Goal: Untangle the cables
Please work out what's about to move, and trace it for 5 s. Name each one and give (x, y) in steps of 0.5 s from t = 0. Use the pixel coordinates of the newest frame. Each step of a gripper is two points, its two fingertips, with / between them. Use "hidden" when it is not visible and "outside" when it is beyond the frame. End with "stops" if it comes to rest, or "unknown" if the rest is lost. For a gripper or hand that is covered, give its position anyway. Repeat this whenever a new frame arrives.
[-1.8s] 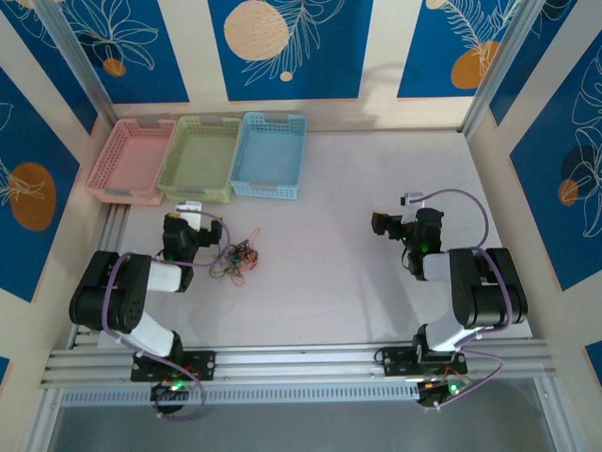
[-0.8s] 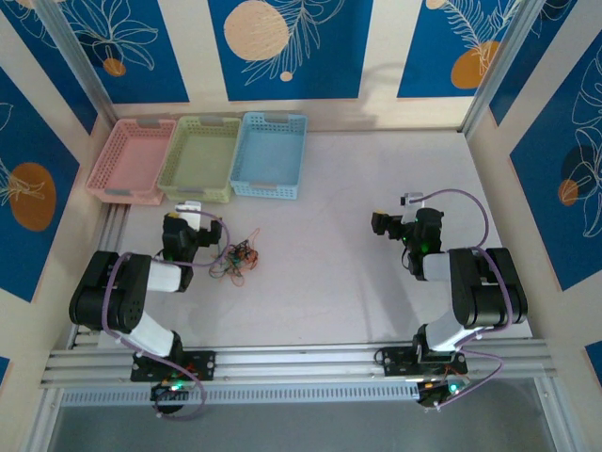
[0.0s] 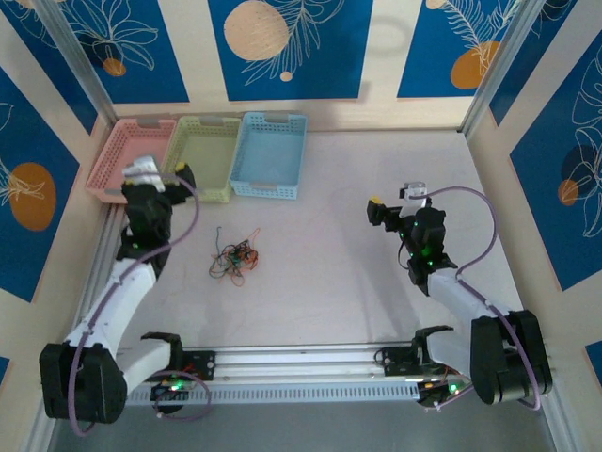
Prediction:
pink basket: (133, 160) (133, 160) (133, 160) (140, 159) (164, 160) (191, 162) (213, 163) stops
green basket: (200, 158) (200, 158) (200, 158) (208, 158) (232, 158) (260, 158) (282, 158) stops
blue basket: (269, 154) (269, 154) (269, 154) (276, 154) (300, 154) (328, 155) (351, 156) stops
orange cable: (241, 259) (241, 259) (241, 259) (241, 259) (241, 259) (241, 259) (241, 259) (241, 259) (247, 259) (277, 260) (307, 261)
black cable: (235, 258) (235, 258) (235, 258) (235, 258) (235, 258) (235, 258) (235, 258) (235, 258) (241, 258) (270, 258) (299, 258)
black cable: (229, 262) (229, 262) (229, 262) (229, 262) (229, 262) (229, 262) (229, 262) (229, 262) (235, 262) (265, 263) (294, 264)
green cable: (229, 258) (229, 258) (229, 258) (229, 258) (229, 258) (229, 258) (229, 258) (229, 258) (234, 258) (264, 258) (293, 258)
robot's left gripper: (142, 176)/(178, 166) (140, 156)/(164, 144) (151, 157)/(173, 150) (170, 164)/(179, 162) (212, 160)/(214, 160) (244, 160)/(248, 160) (240, 163)/(259, 161) (185, 178)/(219, 174) (212, 252)/(241, 246) (253, 255)/(276, 255) (300, 254)/(301, 254)
robot's right gripper: (375, 198)/(408, 194) (374, 198)/(406, 196) (369, 196)/(401, 193) (366, 197)/(397, 194) stops

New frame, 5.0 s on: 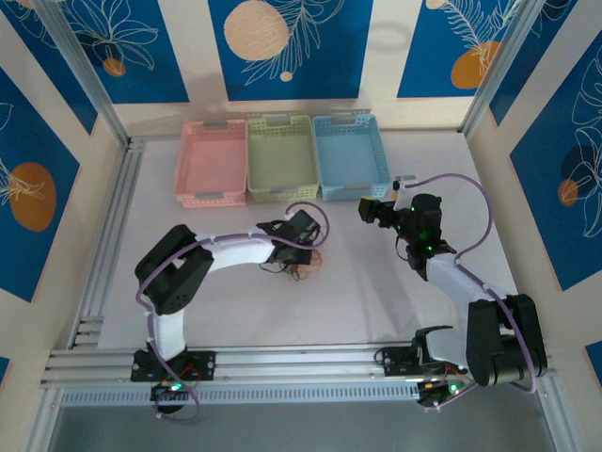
orange cable: (307, 261) (315, 266) (323, 271) (324, 271) (324, 271) (324, 271) (324, 271) (324, 270) (325, 259) (325, 238) (317, 222)
black cable: (299, 258) (308, 263) (316, 269) (317, 269) (317, 269) (317, 269) (317, 269) (316, 268) (317, 260) (317, 247) (313, 246)
black cable: (294, 264) (302, 269) (309, 275) (310, 276) (310, 276) (310, 276) (310, 276) (310, 274) (314, 266) (318, 256) (314, 257)
green cable: (293, 258) (300, 265) (307, 271) (308, 272) (308, 272) (308, 272) (308, 272) (307, 271) (309, 264) (312, 254) (309, 253)
robot's left gripper: (300, 254)/(302, 254) (301, 266)/(327, 273) (286, 236)/(320, 246) (212, 235)/(249, 241) (199, 254)/(237, 263) (208, 254)/(243, 272) stops
robot's right gripper: (364, 198)/(393, 195) (366, 197)/(394, 195) (367, 198)/(395, 197) (379, 198)/(407, 201) (347, 225)/(363, 228) (338, 242)/(347, 246) (335, 245)/(339, 246) (338, 246)/(338, 246) (334, 234)/(334, 234) (328, 176)/(328, 176) (317, 118)/(317, 118)

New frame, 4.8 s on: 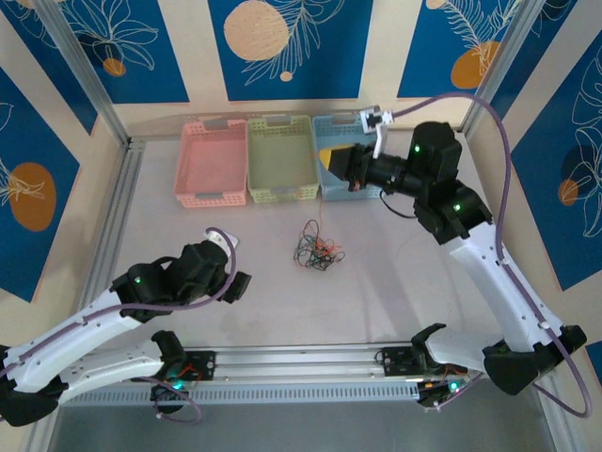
orange cable: (322, 230) (311, 210) (305, 197) (320, 210) (343, 227) (355, 235) (356, 237) (349, 237) (329, 246) (325, 262) (325, 262)
black cable: (313, 245) (312, 248) (312, 250) (318, 246) (323, 253) (325, 257) (322, 257) (306, 256) (294, 258) stops
black cable: (316, 255) (310, 259) (307, 261) (316, 255) (319, 260) (320, 263) (319, 263) (299, 265) (285, 269) stops
green cable: (310, 252) (308, 255) (307, 257) (316, 255) (319, 259) (320, 262) (320, 263) (303, 266) (288, 270) stops
robot's left gripper: (207, 254)/(242, 273) (212, 257)/(245, 277) (230, 258)/(258, 277) (269, 262)/(294, 279) (292, 256)/(316, 271) (312, 240)/(337, 255) (313, 249)/(331, 260) (304, 253)/(305, 254) (282, 262)/(283, 262) stops
robot's right gripper: (321, 154)/(321, 154) (312, 105)/(313, 105) (312, 74)/(313, 74) (329, 141)/(329, 141) (408, 188)/(408, 188) (420, 210)/(421, 210) (420, 208)/(421, 208) (421, 209)/(421, 210) (415, 211)/(421, 216) (393, 208)/(403, 217) (326, 240)/(333, 247)

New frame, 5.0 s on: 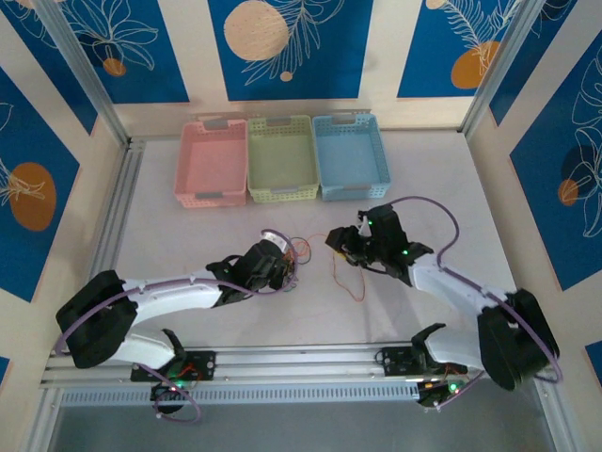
orange cable: (325, 262) (325, 262) (325, 262) (337, 252) (349, 252) (350, 257) (348, 258) (345, 259) stops
black cable: (293, 258) (293, 258) (293, 258) (305, 258) (312, 259) (314, 260) (311, 263) (306, 262) stops
black cable: (284, 270) (284, 270) (284, 270) (289, 268) (292, 268) (289, 267) (279, 267) (270, 267) (274, 268) (278, 268) (272, 269)
green cable: (287, 270) (287, 270) (287, 270) (296, 266) (302, 264) (303, 264) (297, 265) stops
robot's left gripper: (283, 263)/(284, 264) (283, 263)/(284, 264) (283, 263)/(284, 264) (283, 263)/(284, 263) (283, 262)/(284, 263) (276, 261)/(277, 261) (259, 259)/(260, 259) (243, 257)/(244, 257) (247, 261)/(248, 261) (254, 255)/(277, 259) (301, 224)/(321, 234)
robot's right gripper: (326, 240)/(334, 247) (312, 233)/(319, 241) (309, 234)/(310, 236) (344, 214)/(344, 215) (393, 225)/(393, 226) (417, 234)/(417, 235) (426, 240)/(426, 241) (430, 244)/(430, 245) (422, 240)/(422, 240) (407, 233)/(407, 234) (402, 233)/(402, 233)

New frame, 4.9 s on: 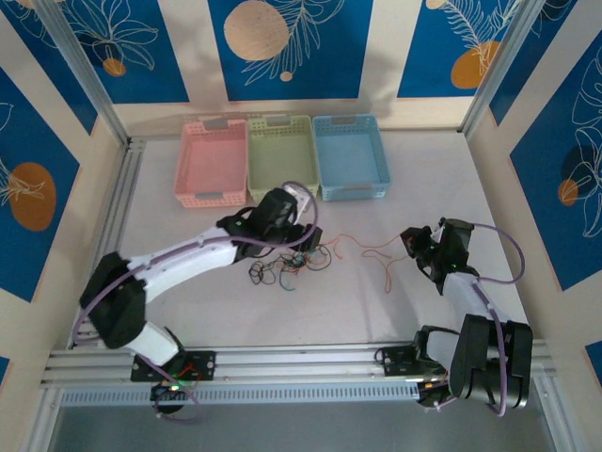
black cable: (308, 258) (308, 258) (308, 258) (308, 258) (305, 256) (297, 252) (299, 253) (301, 253) (301, 253) (301, 253) (307, 252)
robot's left gripper: (294, 223)/(316, 233) (305, 239)/(320, 247) (303, 238)/(316, 244) (305, 243)/(313, 246) (302, 244)/(305, 245) (283, 236)/(285, 236) (270, 235)/(285, 239) (305, 219)/(323, 230) (306, 224)/(324, 238) (312, 234)/(325, 243) (318, 236)/(319, 237)

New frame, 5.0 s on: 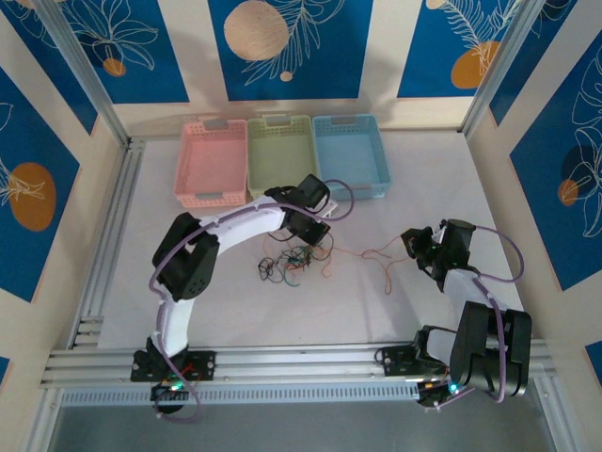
orange cable: (342, 258) (341, 256) (343, 255) (349, 243) (373, 205) (385, 245) (378, 248) stops
black cable: (307, 252) (289, 243) (264, 237) (255, 232) (242, 224) (208, 250) (158, 241) (187, 220) (236, 186) (265, 143) (292, 159)
black cable: (276, 266) (275, 265) (276, 261) (282, 252) (309, 224) (312, 253) (315, 254) stops
green cable: (293, 262) (294, 255) (296, 252) (301, 245) (320, 226) (323, 261) stops
robot's left gripper: (318, 236)/(319, 237) (277, 221)/(278, 221) (223, 212)/(223, 212) (213, 218)/(214, 218) (176, 222)/(177, 222) (151, 237)/(152, 237) (103, 221)/(105, 221) (143, 201)/(144, 201) (208, 161)/(209, 161) (255, 112)/(256, 112) (273, 128)/(284, 128)
robot's right gripper: (403, 234)/(403, 235) (403, 234)/(403, 235) (406, 235)/(406, 235) (403, 222)/(403, 223) (452, 159)/(452, 159) (434, 210)/(434, 211) (432, 222)/(432, 222) (421, 224)/(421, 224) (407, 221)/(407, 221) stops

